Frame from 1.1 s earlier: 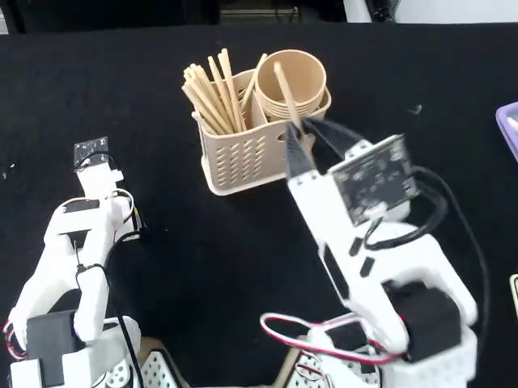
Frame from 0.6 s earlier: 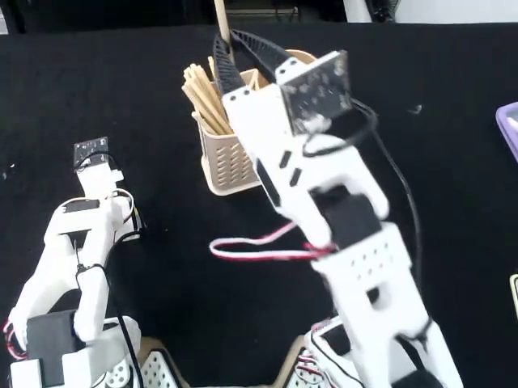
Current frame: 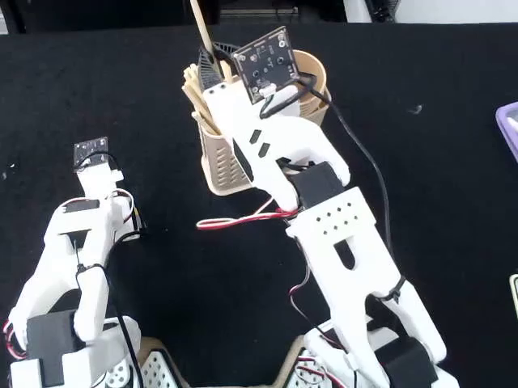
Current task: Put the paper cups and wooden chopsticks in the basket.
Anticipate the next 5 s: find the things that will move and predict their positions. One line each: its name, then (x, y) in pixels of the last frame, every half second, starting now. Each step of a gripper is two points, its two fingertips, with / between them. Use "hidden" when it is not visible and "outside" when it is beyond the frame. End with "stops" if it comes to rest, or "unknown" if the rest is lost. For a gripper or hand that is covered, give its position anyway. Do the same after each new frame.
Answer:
wooden chopstick: (213, 56) (214, 124) stops
left gripper: (112, 210)/(118, 209) (112, 210)/(118, 209) (106, 209)/(113, 209) (112, 232)/(119, 232) (118, 255)/(125, 255) (123, 270)/(129, 270) stops
right gripper: (202, 48)/(213, 44) (231, 48)/(255, 32) (338, 162)/(346, 160) (333, 203)/(341, 201) (329, 244)/(336, 243) (326, 268)/(333, 268) stops

